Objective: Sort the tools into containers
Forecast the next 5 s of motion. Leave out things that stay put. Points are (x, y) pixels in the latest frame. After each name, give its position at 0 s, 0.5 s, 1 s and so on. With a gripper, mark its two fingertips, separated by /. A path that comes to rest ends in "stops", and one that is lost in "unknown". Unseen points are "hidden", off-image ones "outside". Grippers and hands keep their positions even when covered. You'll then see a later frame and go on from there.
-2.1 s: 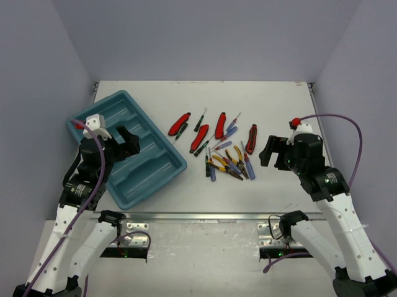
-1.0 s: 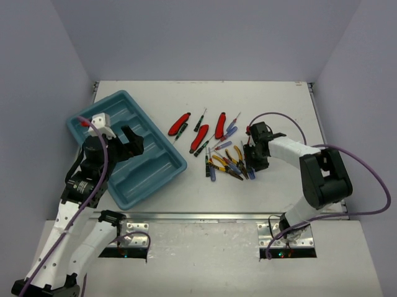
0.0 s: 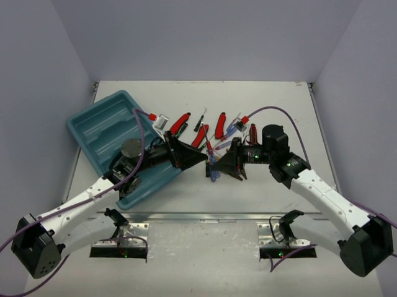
large blue and red screwdriver: (210, 153) (203, 158) (182, 162) (160, 166) (157, 169) (154, 175) (150, 179) stops
blue and red screwdriver: (229, 163) (229, 163) (229, 163) (229, 163) (229, 163) (229, 163) (228, 163) (220, 160) (211, 157) (203, 154) (197, 148)
left gripper: (207, 157)/(200, 150) (213, 149)/(208, 148) (191, 155)/(186, 154) (164, 164)/(159, 162) (161, 163)/(152, 161) (155, 147)/(130, 149) (151, 132)/(111, 138) (169, 137)/(141, 141) (188, 143)/(171, 144) (205, 147)/(199, 146) (201, 140)/(196, 138)
right gripper: (212, 167)/(215, 165) (204, 169)/(218, 154) (220, 170)/(235, 159) (239, 170)/(254, 168) (239, 171)/(252, 169) (234, 168)/(244, 165) (230, 165)/(236, 162) (220, 165)/(226, 161) (211, 164)/(216, 161) (203, 163)/(207, 159) (201, 165)/(216, 148)

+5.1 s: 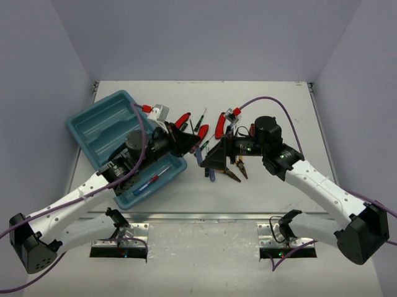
blue and red screwdriver: (196, 147) hidden (154, 174) (151, 177) stops
blue screwdriver: (212, 166) (212, 166) (212, 166) (212, 166) (212, 166) (213, 164) (215, 160) (197, 148) (189, 148) (184, 135) (153, 174)
left gripper: (200, 139)/(195, 137) (163, 158)/(158, 156) (165, 168)/(154, 156) (162, 156)/(129, 134) (149, 137)/(107, 141) (156, 139)/(116, 139) (159, 140)/(119, 139) (185, 149)/(160, 140) (197, 146)/(189, 143) (178, 142)/(172, 140) (162, 166)/(157, 163)
right gripper: (200, 165)/(217, 146) (237, 164)/(253, 162) (238, 161)/(254, 160) (227, 158)/(241, 158) (211, 169)/(222, 168) (210, 172)/(217, 171) (214, 169)/(220, 168) (198, 163)/(202, 160) (196, 165)/(201, 164) (218, 163)/(234, 167) (244, 165)/(258, 164)

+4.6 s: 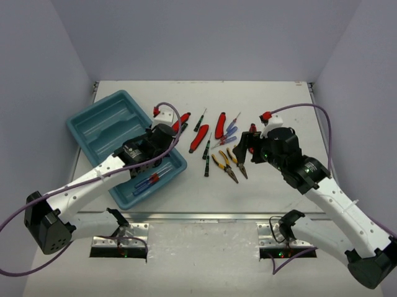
small blue and red screwdriver: (225, 142) (225, 142) (225, 142) (225, 142) (226, 143) (227, 143) (212, 146) (178, 152) (153, 165) (154, 172) (158, 176)
left gripper: (160, 155)/(155, 152) (163, 170)/(158, 167) (158, 144)/(129, 144) (145, 136)/(103, 142) (146, 138)/(105, 142) (150, 139)/(109, 141) (145, 139)/(111, 140) (132, 138)/(111, 138) (121, 138)/(101, 142) (126, 137)/(107, 139) (133, 134)/(103, 139)
right gripper: (239, 163)/(255, 162) (246, 166)/(259, 165) (234, 152)/(250, 155) (224, 139)/(240, 147) (225, 139)/(237, 145) (227, 139)/(235, 143) (213, 141)/(218, 145) (179, 148)/(184, 151) (154, 159)/(159, 163) (158, 150)/(169, 157) (191, 131)/(208, 145)

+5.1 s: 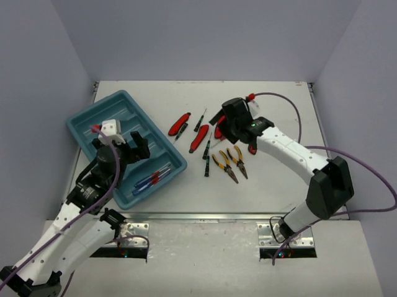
blue and red screwdriver: (226, 136) (226, 136) (226, 136) (226, 137) (225, 137) (211, 128) (179, 154) (151, 174) stops
left gripper: (134, 132)/(95, 141) (134, 134)/(95, 141) (133, 134)/(94, 141) (133, 134)/(94, 141) (133, 134)/(94, 141) (130, 134)/(92, 142) (122, 136)/(93, 142) (115, 137)/(94, 142) (123, 135)/(93, 142) (131, 132)/(92, 143) (130, 133)/(91, 143)
right gripper: (210, 123)/(228, 141) (232, 122)/(248, 137) (227, 127)/(238, 135) (225, 134)/(231, 138) (224, 134)/(230, 137) (212, 124)/(217, 128) (180, 149)/(184, 153) (149, 164)/(161, 175) (184, 139)/(200, 152) (223, 113)/(241, 126) (228, 121)/(240, 129)

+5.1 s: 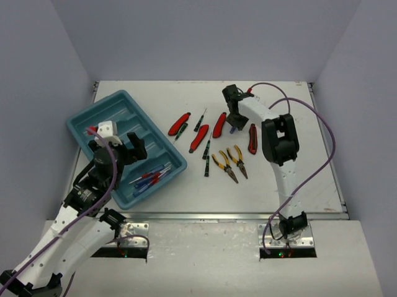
small blue and red screwdriver: (236, 124) (234, 127) (195, 144) (186, 152) (176, 159) (158, 170) (154, 175) (158, 175) stops
red and black utility knife: (252, 139) (252, 139) hidden hidden hidden (252, 139) (252, 139) (252, 139) (253, 140) (224, 144) (200, 154)
left gripper: (130, 133)/(91, 143) (137, 134)/(100, 140) (183, 145)/(172, 139) (184, 143)/(177, 141) (178, 147)/(173, 145) (163, 162)/(157, 160) (166, 170)/(144, 146) (150, 132)/(109, 137) (154, 133)/(114, 135) (183, 136)/(148, 129) (203, 143)/(191, 139)
right gripper: (230, 123)/(239, 129) (231, 129)/(238, 131) (194, 147)/(197, 145) (186, 157)/(189, 154) (192, 165)/(201, 155) (228, 166)/(242, 164) (244, 166)/(259, 166) (243, 155)/(259, 154) (248, 146)/(258, 146) (222, 149)/(229, 147) (198, 161)/(205, 158)

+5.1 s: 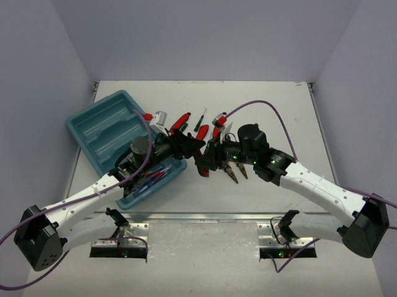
red and black utility knife: (198, 155) (181, 141) (142, 162) (136, 158) (138, 155) (138, 155) (138, 155) (138, 155) hidden hidden hidden
red utility knife: (219, 126) (219, 126) (219, 126) (219, 126) (219, 126) (219, 126) (226, 124) (225, 126) (206, 135) (196, 142) hidden
left gripper: (205, 144)/(196, 142) (186, 131)/(178, 131) (146, 158)/(140, 155) (142, 142)/(127, 140) (148, 101)/(108, 105) (149, 121)/(112, 125) (151, 124)/(118, 127) (184, 135)/(161, 118) (206, 135)/(183, 119) (207, 134)/(195, 131) (170, 132)/(163, 130)
right gripper: (196, 163)/(203, 160) (200, 165)/(215, 176) (232, 184)/(246, 180) (229, 174)/(243, 171) (221, 145)/(237, 147) (210, 128)/(230, 129) (222, 125)/(231, 126) (222, 129)/(230, 127) (205, 141)/(214, 140) (198, 147)/(213, 155) (220, 152)/(230, 165)

